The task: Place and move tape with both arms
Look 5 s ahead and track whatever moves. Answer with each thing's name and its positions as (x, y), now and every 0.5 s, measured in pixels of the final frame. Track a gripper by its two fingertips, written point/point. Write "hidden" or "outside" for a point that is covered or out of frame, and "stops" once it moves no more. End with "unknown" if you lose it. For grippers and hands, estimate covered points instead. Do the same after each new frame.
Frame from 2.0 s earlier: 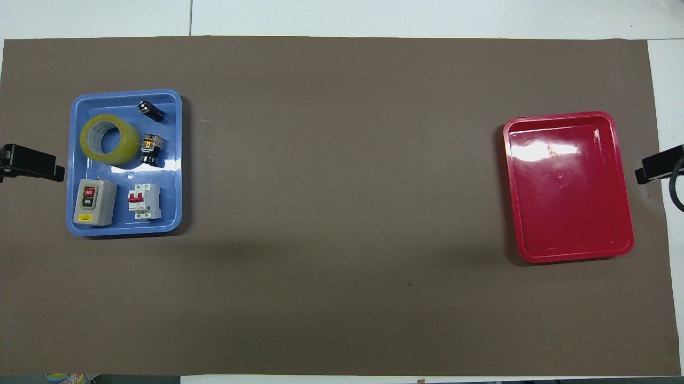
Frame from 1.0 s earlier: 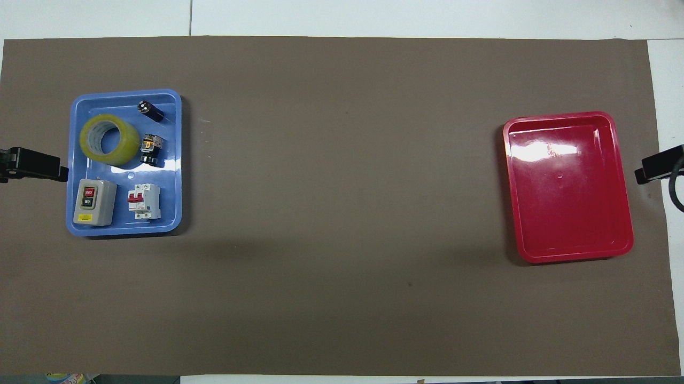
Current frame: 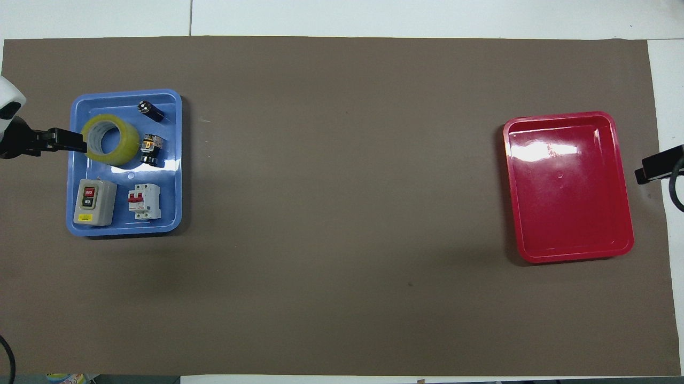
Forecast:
yellow tape roll: (109, 140) (109, 140) (109, 140) (108, 140) (104, 141) (117, 145) (220, 162) (299, 175) (334, 186) stops
robot's left gripper: (79, 146)/(35, 150) (94, 142)/(56, 146) (105, 143)/(74, 152) (104, 146)/(84, 154) (95, 149)/(87, 152) (82, 152)/(72, 155) (207, 168)/(197, 170) (292, 183)/(283, 186) (322, 189)/(313, 191) (332, 182)/(301, 191) (250, 166)/(206, 176)

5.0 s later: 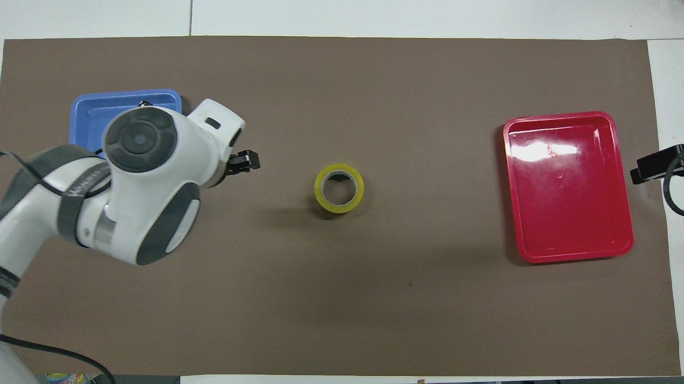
yellow tape roll: (339, 189) (339, 189) (339, 189) (339, 189) (339, 189) (339, 189) (358, 178) (500, 153) (568, 169) (560, 187) (571, 194)
robot's left gripper: (245, 165)/(200, 176) (138, 156)/(91, 167) (60, 159)/(5, 165) (38, 175)/outside (46, 175)/outside stops
robot's right gripper: outside/(636, 176) (546, 154)/(492, 161) (424, 149)/(380, 150) (379, 173)/(339, 173) (378, 185)/(344, 185) (369, 188)/(356, 188) (378, 180)/(369, 180) (530, 145)/(521, 147) (600, 159)/(591, 162) (585, 176)/(577, 178) (598, 184)/(590, 187)

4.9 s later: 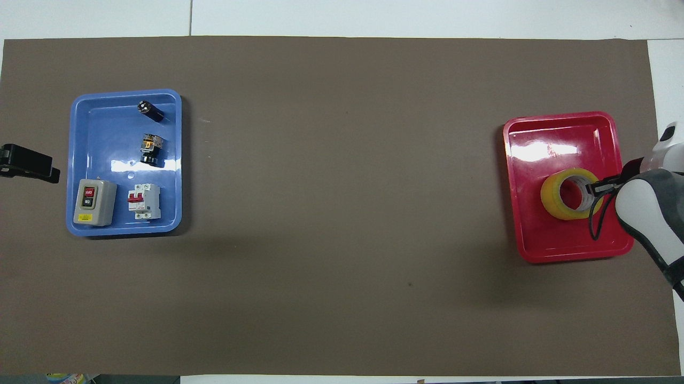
robot's right gripper: (599, 184)/(591, 187) (596, 185)/(587, 187) (632, 166)/(595, 177) outside/(662, 165) outside/(651, 177) outside/(629, 179) outside/(641, 180) outside/(657, 180) outside/(663, 181) outside/(667, 177) outside/(664, 176)

